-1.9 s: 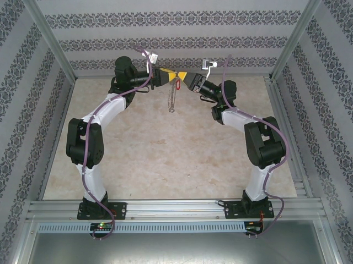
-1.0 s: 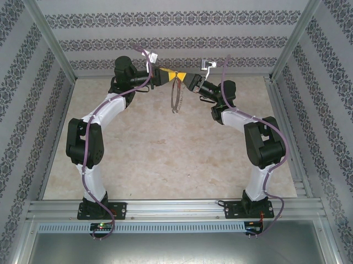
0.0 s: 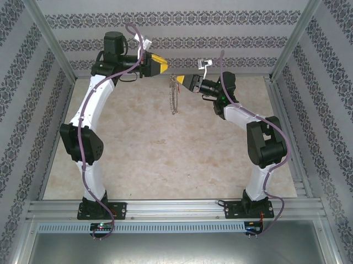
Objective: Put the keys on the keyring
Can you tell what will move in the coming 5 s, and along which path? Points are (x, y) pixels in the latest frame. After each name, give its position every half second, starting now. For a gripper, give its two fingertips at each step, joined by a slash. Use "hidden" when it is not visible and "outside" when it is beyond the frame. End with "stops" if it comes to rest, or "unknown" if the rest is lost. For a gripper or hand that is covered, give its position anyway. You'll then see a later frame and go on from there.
robot's left gripper: (166, 64)/(167, 67) (169, 75)/(169, 76) (171, 76)/(172, 78) (171, 78)/(171, 79) (171, 78)/(171, 80) (171, 79)/(172, 80) (173, 80)/(173, 80) stops
robot's right gripper: (178, 78)/(178, 78) (177, 79)/(177, 79) (175, 80)/(175, 80) (175, 80)/(175, 80) (175, 80)/(175, 80) (175, 79)/(175, 79) (176, 79)/(176, 79) (179, 79)/(180, 79) (177, 80)/(178, 80) (176, 82)/(178, 82) (177, 86)/(177, 86)

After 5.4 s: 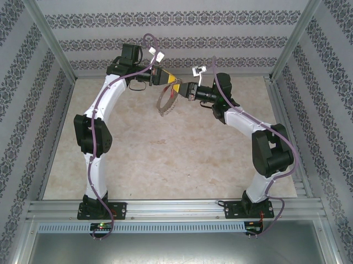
metal key holder with rings: (168, 98) (172, 98) (174, 97) (173, 92) (172, 87) (172, 86) (173, 87) (175, 90) (172, 96) stops
key with red tag: (172, 91) (175, 89) (177, 86) (175, 81) (174, 77) (173, 76) (173, 75) (177, 79) (175, 86) stops
robot's left gripper: (174, 79)/(174, 79) (174, 78)/(174, 78) (174, 76)/(174, 76) (172, 65)/(172, 65) (172, 64)/(172, 64) (172, 64)/(172, 64) (172, 63)/(172, 63) (167, 64)/(168, 64) (166, 68)/(168, 69) (170, 78)/(171, 79) (172, 79)/(173, 79)
robot's right gripper: (174, 87)/(174, 87) (180, 92)/(182, 92) (188, 72)/(191, 72) (182, 70)/(183, 71) (178, 66)/(179, 67) (175, 65)/(176, 66) (175, 66)/(175, 66) (178, 70)/(178, 70) (176, 78)/(176, 79) stops

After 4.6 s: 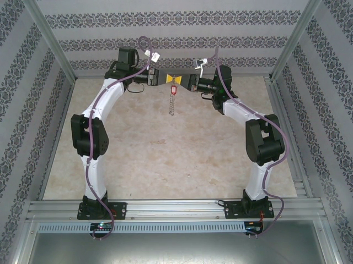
metal key holder with rings: (173, 97) (172, 97) (172, 97) (174, 98) (174, 98) (178, 96) (176, 92) (174, 89) (171, 86) (170, 84) (174, 88)
key with red tag: (174, 89) (174, 89) (173, 88) (174, 89) (176, 89) (177, 85) (176, 81) (174, 80) (172, 79) (171, 78) (174, 78)
robot's left gripper: (171, 79)/(172, 79) (172, 79)/(173, 80) (171, 78)/(173, 79) (173, 79)/(174, 79) (174, 78)/(175, 78) (175, 74)/(175, 74) (176, 71)/(176, 71) (177, 70)/(177, 70) (176, 69)/(176, 69) stops
robot's right gripper: (176, 80)/(176, 80) (176, 80)/(176, 80) (176, 80)/(176, 80) (176, 80)/(176, 80) (176, 79)/(177, 80) (183, 82)/(184, 82) (179, 79)/(181, 80) (177, 84)/(177, 85) (172, 85)/(172, 85) (170, 87)/(171, 87) (185, 84)/(186, 84)

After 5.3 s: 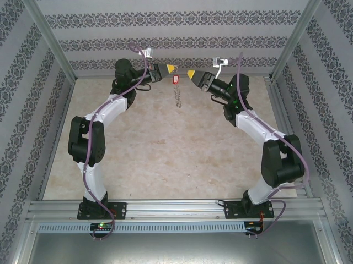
metal key holder with rings: (176, 90) (172, 87) (172, 85) (172, 83) (171, 82) (172, 83) (175, 84) (174, 88) (173, 90) stops
key with red tag: (175, 79) (173, 75) (172, 73) (172, 72) (172, 71) (173, 72) (175, 74) (174, 77) (173, 80) stops
robot's left gripper: (173, 67)/(173, 67) (170, 64)/(170, 64) (167, 60)/(167, 59) (168, 60)/(168, 60) (170, 61)/(170, 61) (170, 61)/(170, 61) (170, 65)/(171, 64) (169, 65)/(170, 64) (169, 70)/(171, 69) (167, 69)/(168, 68) (167, 68)/(169, 68)
robot's right gripper: (189, 72)/(190, 73) (182, 64)/(183, 65) (175, 65)/(175, 66) (174, 60)/(175, 62) (174, 61)/(174, 61) (174, 61)/(174, 61) (178, 62)/(178, 63) (175, 68)/(175, 68) (175, 70)/(175, 70) stops

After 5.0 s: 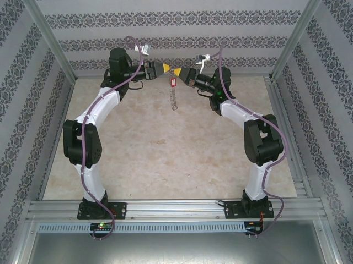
robot's left gripper: (167, 68)/(169, 68) (168, 70)/(170, 69) (170, 71)/(171, 71) (171, 70)/(171, 70) (171, 65)/(171, 65) (173, 65)/(173, 65) stops
robot's right gripper: (175, 71)/(175, 71) (174, 72)/(174, 72) (173, 72)/(173, 72) (173, 71)/(173, 72) (183, 73)/(184, 74) (175, 76)/(177, 77) (175, 77)/(175, 77) (170, 78)/(170, 78) (172, 79)/(173, 79) (173, 79)/(173, 79) (176, 78)/(176, 78)

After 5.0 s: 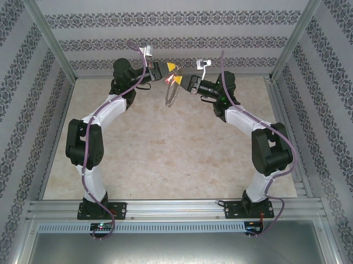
metal key holder with rings: (173, 89) (178, 92) (174, 91) (173, 91) (174, 91) (175, 91) (176, 90) (175, 90) (175, 93) (179, 96) (184, 98)
key with red tag: (170, 78) (174, 81) (177, 81) (176, 80) (175, 80) (176, 79) (176, 79) (176, 79) (176, 82) (179, 88) (183, 90)
robot's left gripper: (174, 66)/(174, 66) (175, 68)/(175, 68) (175, 69)/(175, 69) (175, 68)/(175, 68) (174, 67)/(174, 67) (174, 66)/(174, 66) (174, 66)/(174, 66) (174, 66)/(174, 66) (174, 66)/(175, 66) (170, 67)/(171, 69) (174, 79)/(175, 80)
robot's right gripper: (176, 78)/(176, 78) (179, 81)/(179, 81) (179, 82)/(181, 82) (186, 68)/(188, 69) (177, 68)/(179, 69) (177, 67)/(178, 68) (184, 65)/(185, 67) (176, 66)/(177, 67) (177, 69)/(177, 69) (180, 79)/(180, 79) (181, 80)/(181, 79)

